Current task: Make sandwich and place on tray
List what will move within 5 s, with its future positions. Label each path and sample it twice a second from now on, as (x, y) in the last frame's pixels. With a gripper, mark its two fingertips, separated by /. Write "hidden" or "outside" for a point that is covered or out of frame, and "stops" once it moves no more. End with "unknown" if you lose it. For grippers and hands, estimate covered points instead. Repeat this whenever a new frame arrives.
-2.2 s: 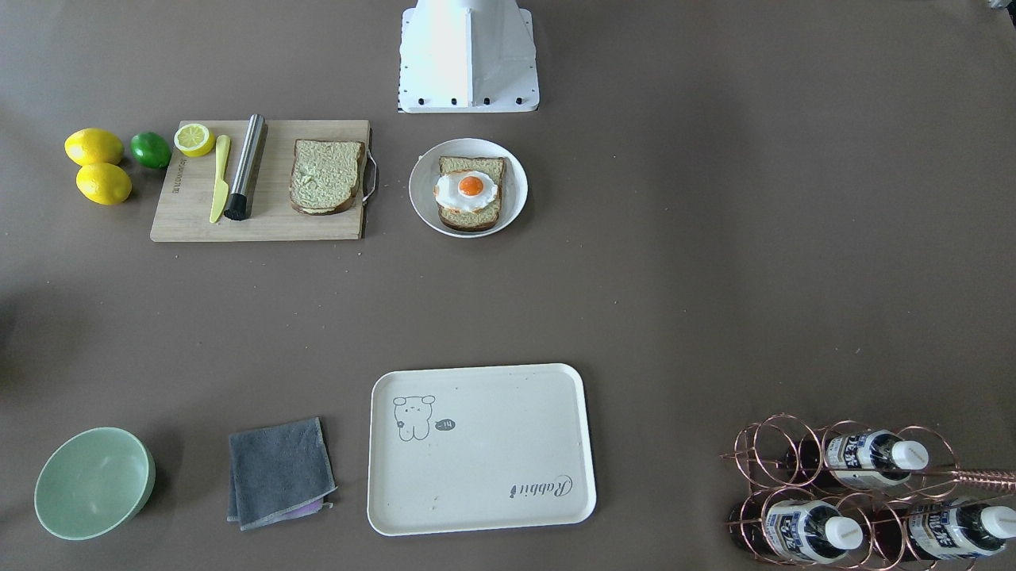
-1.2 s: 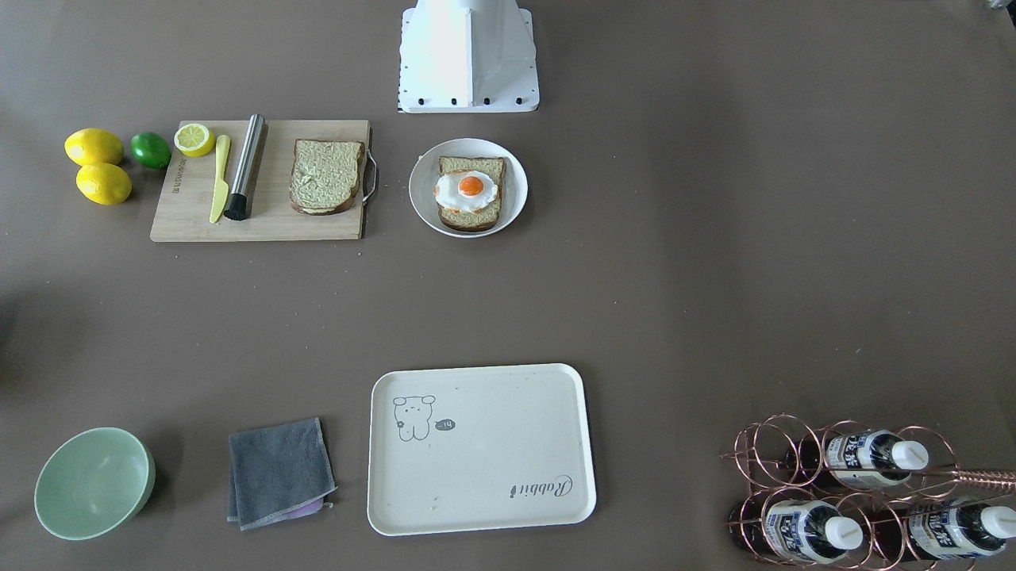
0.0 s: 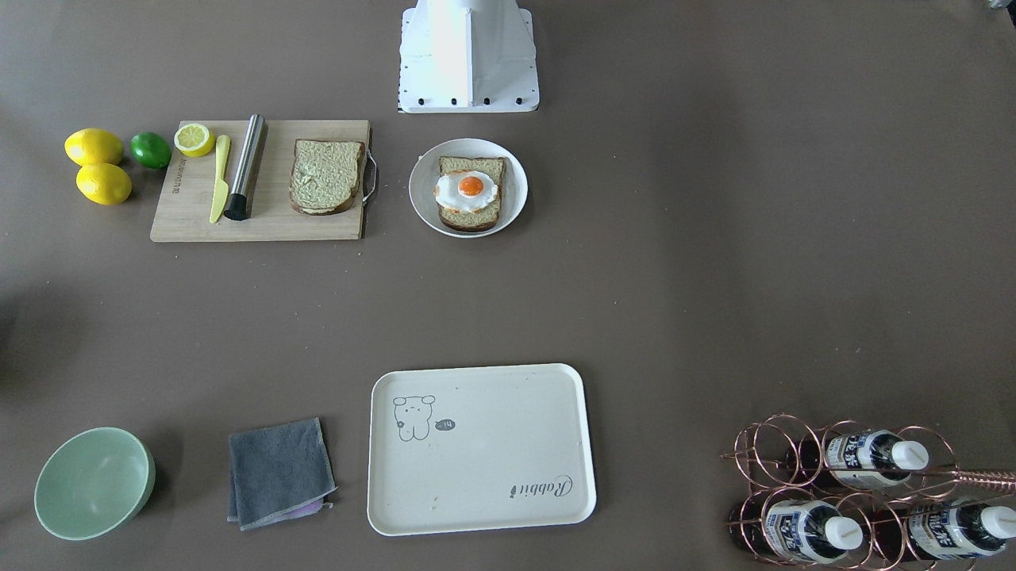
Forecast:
plain bread slice: (327, 176) (327, 176) (327, 176) (327, 176) (327, 176) (327, 176) (327, 176) (327, 176) (328, 178) (333, 180) (407, 171)
left gripper: outside (10, 198)/(0, 190) (79, 193)/(70, 177) (164, 186)/(158, 160) (228, 180)/(223, 152) (282, 175)/(280, 148) (335, 170)/(335, 145) (325, 177)/(324, 152) (316, 181)/(315, 161) (309, 182)/(309, 171) (383, 173)/(383, 162)

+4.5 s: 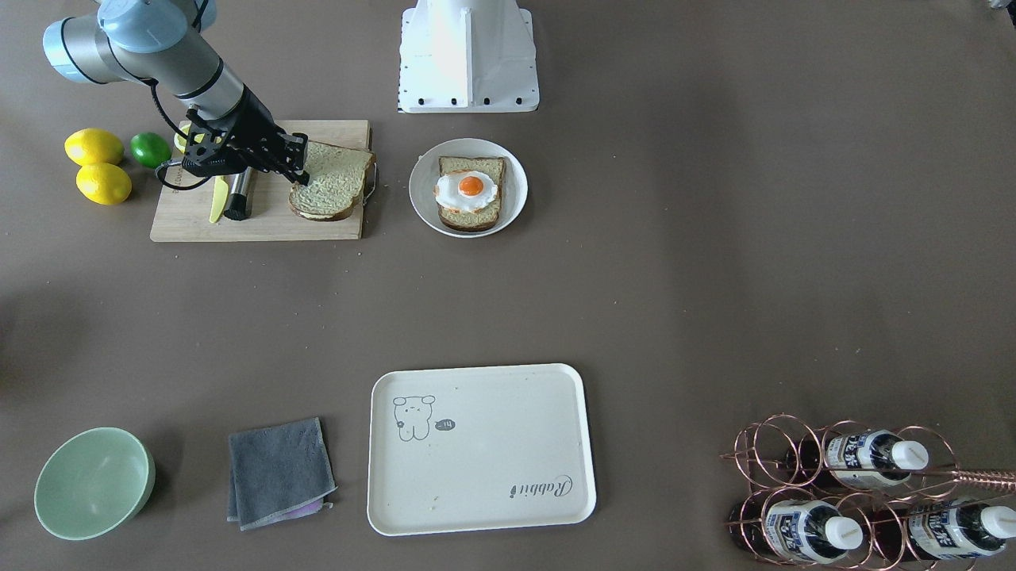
plain bread slice: (330, 181) (404, 171) (463, 164) (471, 169) stops
left gripper: (306, 182)/(306, 171) (380, 174)/(380, 162) (440, 167)/(440, 156) (449, 172)/(451, 158) (449, 176)/(452, 158) (435, 178)/(438, 158) (422, 181)/(425, 157) (368, 192)/(370, 166) (261, 215)/(261, 187) (196, 223)/(193, 195) (154, 222)/(149, 194)
right gripper: outside outside outside outside outside outside outside (909, 167)/(920, 136) (738, 183)/(744, 154) (630, 186)/(631, 159) (558, 183)/(555, 156)

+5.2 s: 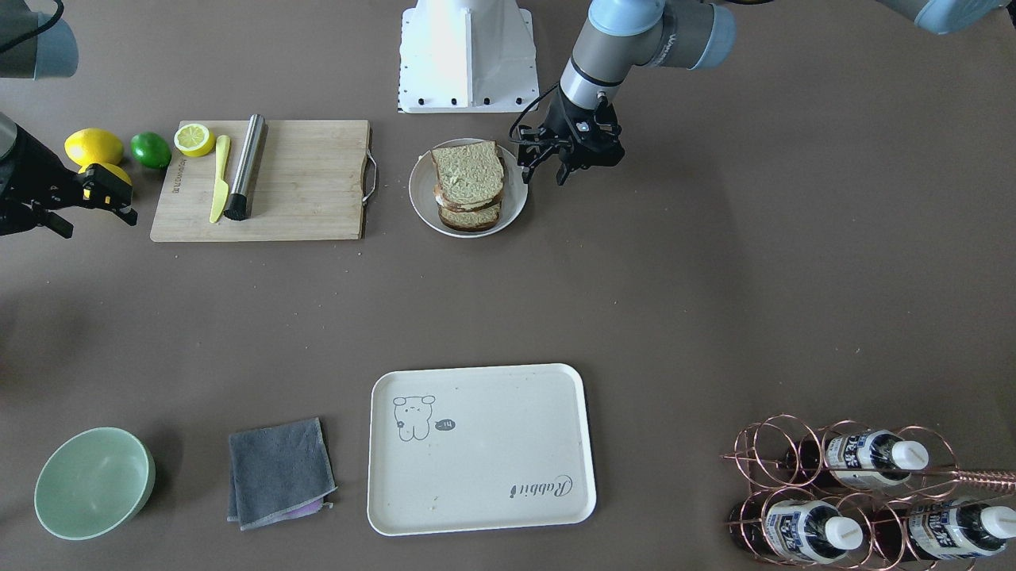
plain bread slice: (468, 174) (468, 174) (468, 174) (468, 175) (465, 183) (461, 191) (461, 222) (469, 299) (476, 377) (480, 429) (478, 430)
white round plate: (468, 187) (468, 187) (468, 187) (468, 187) (465, 196) (462, 205) (463, 236) (472, 313) (480, 390) (485, 441) (483, 443)
bread slice topped with egg: (470, 194) (470, 194) (470, 194) (470, 194) (467, 202) (464, 211) (465, 242) (473, 320) (480, 398) (485, 449) (483, 451)
fried egg: (467, 190) (467, 190) (467, 190) (467, 190) (463, 199) (460, 208) (460, 239) (468, 317) (476, 396) (480, 448) (478, 449)
left gripper: (135, 222)/(129, 194) (129, 219)/(123, 190) (123, 217)/(117, 187) (117, 214)/(111, 184) (114, 213)/(108, 183) (112, 212)/(105, 183) (108, 211)/(102, 182) (105, 212)/(98, 182) (101, 212)/(95, 182) (97, 214)/(91, 183) (92, 217)/(86, 186)
right gripper: (525, 181)/(521, 155) (522, 181)/(517, 160) (518, 182)/(513, 164) (514, 182)/(510, 168) (516, 189)/(511, 175) (518, 195)/(512, 181) (522, 223)/(515, 209) (530, 296)/(523, 283) (539, 369)/(531, 356) (557, 415)/(549, 400) (592, 407)/(585, 385)

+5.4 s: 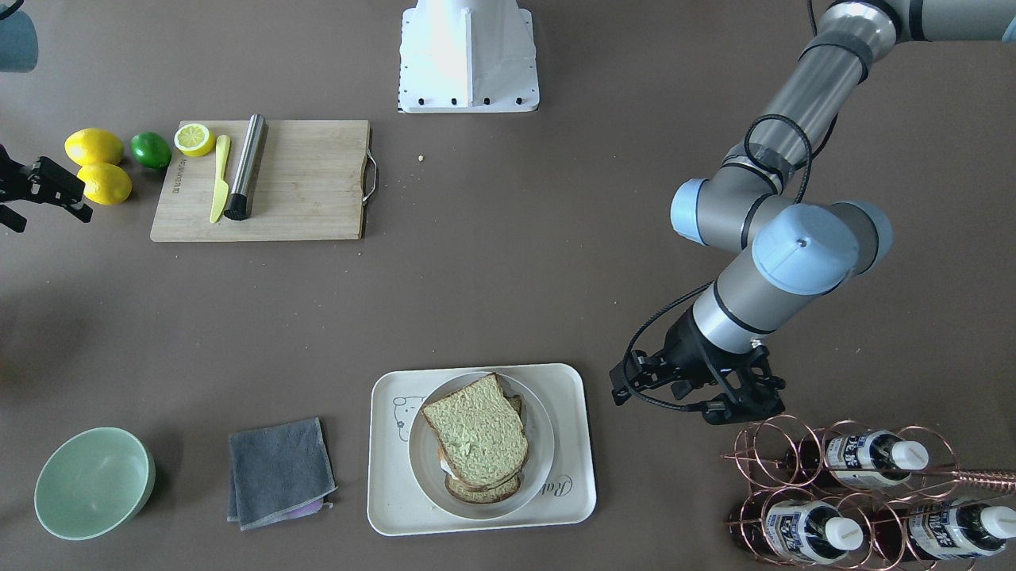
right gripper: (619, 401)/(613, 374) (762, 313)/(761, 285) (905, 225)/(909, 195) (1004, 164)/(1012, 133) stops

